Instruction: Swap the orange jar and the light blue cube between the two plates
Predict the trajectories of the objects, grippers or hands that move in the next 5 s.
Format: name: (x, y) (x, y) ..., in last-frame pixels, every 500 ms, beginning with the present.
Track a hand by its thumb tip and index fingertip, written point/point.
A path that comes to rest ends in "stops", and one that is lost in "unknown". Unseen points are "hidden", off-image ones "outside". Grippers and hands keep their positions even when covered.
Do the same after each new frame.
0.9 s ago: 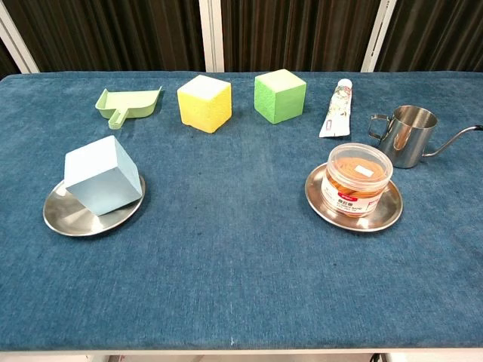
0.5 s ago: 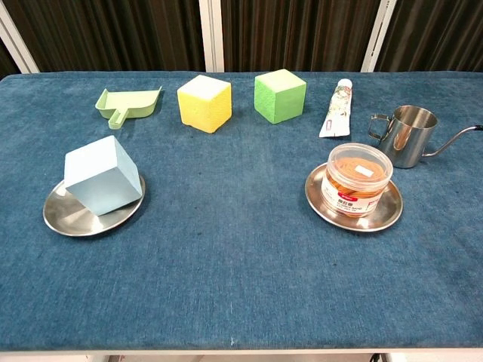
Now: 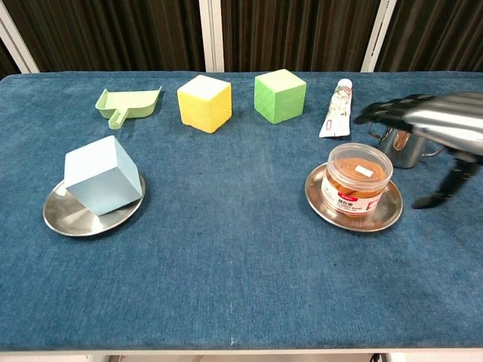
clear jar of orange rubber bands: (356, 180) (351, 176) (278, 148) (232, 157) (225, 161) stops
light blue cube: (102, 176) (102, 176) (102, 176) (102, 176) (102, 176) (102, 176) (102, 178) (169, 175) (224, 198) (251, 217) (248, 218)
left robot hand: outside outside outside outside outside (81, 204)/(94, 115) (108, 194)/(117, 140) (185, 193)/(194, 140) (235, 231)/(257, 148) (251, 219)/(270, 125) (242, 162)/(242, 93)
right robot hand: (414, 205)/(356, 121) (369, 199)/(329, 142) (287, 171)/(256, 114) (238, 190)/(208, 117) outside outside outside outside outside outside outside

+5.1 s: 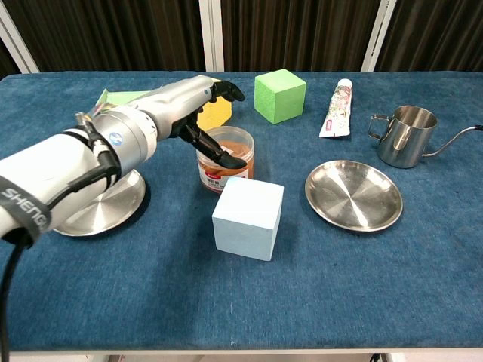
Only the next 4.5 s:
clear jar of orange rubber bands: (225, 161) (223, 158) (180, 123) (89, 155) (99, 181) stops
light blue cube: (248, 218) (248, 218) (248, 218) (248, 218) (248, 218) (248, 218) (248, 217) (277, 194) (353, 156) (357, 176)
left robot hand: (244, 164)/(243, 99) (234, 177)/(235, 126) (190, 141)/(191, 83) (100, 175)/(109, 119) (78, 194)/(96, 121) (36, 181)/(58, 81) outside outside outside outside
right robot hand: outside outside outside outside outside (430, 194)/(403, 117) (296, 237)/(260, 151) (271, 223)/(247, 176) (349, 184)/(322, 134) (374, 207)/(327, 134)

